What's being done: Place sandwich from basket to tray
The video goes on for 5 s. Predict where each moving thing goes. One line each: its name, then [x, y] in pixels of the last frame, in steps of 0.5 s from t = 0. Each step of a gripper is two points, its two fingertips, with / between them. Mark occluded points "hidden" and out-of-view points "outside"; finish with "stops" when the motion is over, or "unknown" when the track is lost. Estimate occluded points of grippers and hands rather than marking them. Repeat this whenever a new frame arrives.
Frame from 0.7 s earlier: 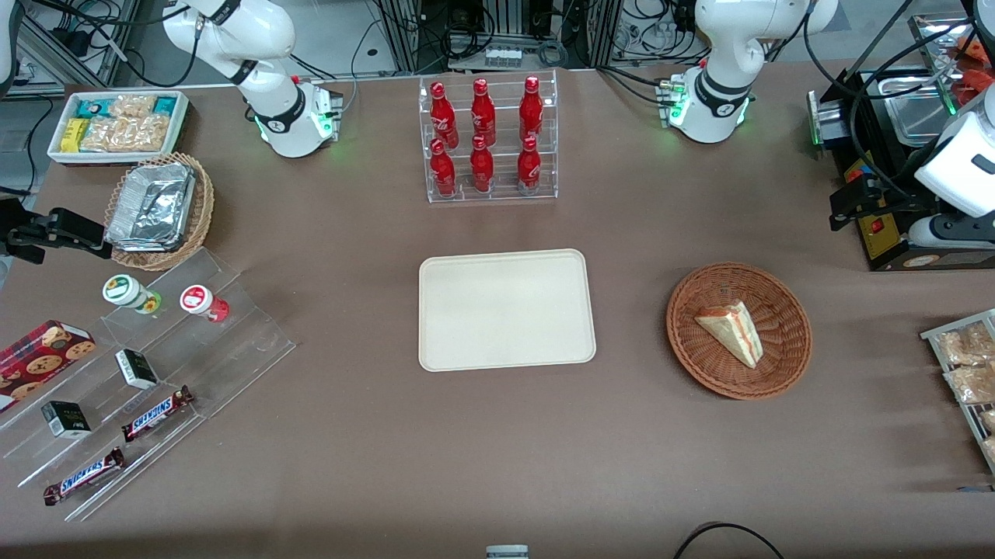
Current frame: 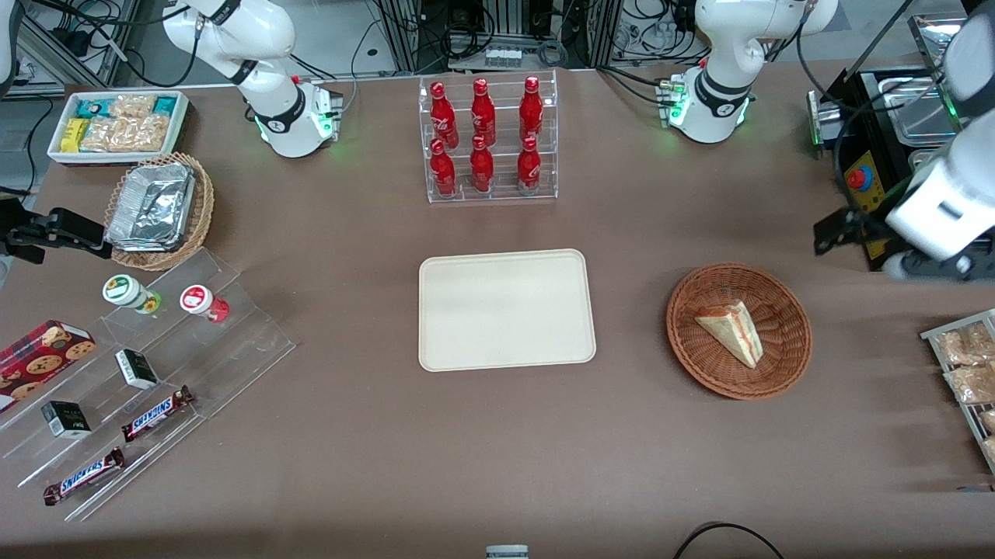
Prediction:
triangular sandwich: [734, 332] [734, 332] [734, 332] [734, 332] [734, 332] [734, 332] [734, 332] [686, 328] [622, 322] [556, 317] [508, 311]
gripper: [818, 252]/[882, 253] [772, 311]/[823, 303] [755, 323]/[796, 303] [730, 329]/[767, 308] [722, 324]/[758, 304] [719, 327]/[754, 307] [723, 327]/[743, 315] [739, 316]/[748, 311] [670, 296]/[678, 294] [545, 288]/[552, 288] [497, 290]/[503, 291]

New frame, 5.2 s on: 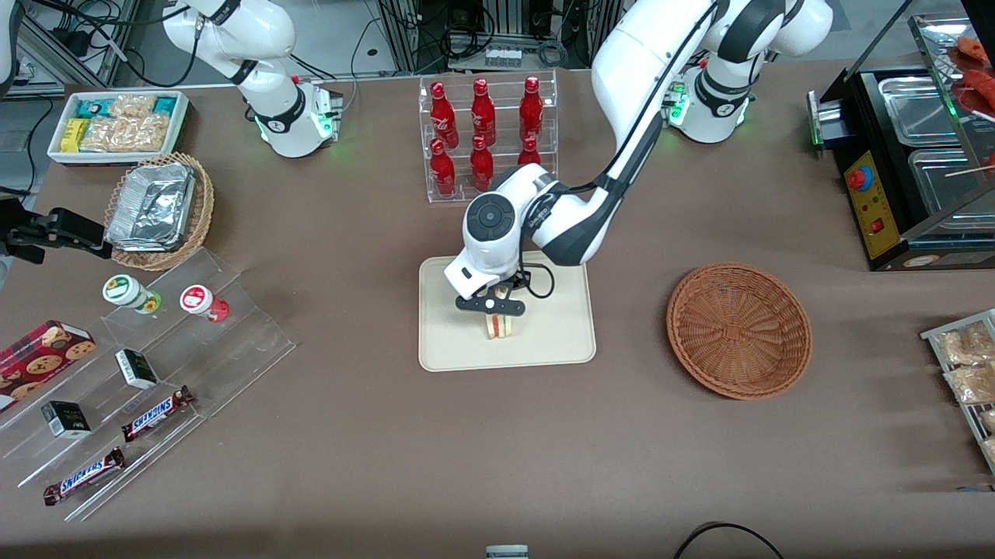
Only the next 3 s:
gripper: [495, 289]/[501, 290] [489, 289]/[509, 291] [490, 287]/[537, 287] [600, 275]/[656, 263] [717, 264]/[776, 248] [802, 236]/[865, 228] [828, 216]/[893, 210]

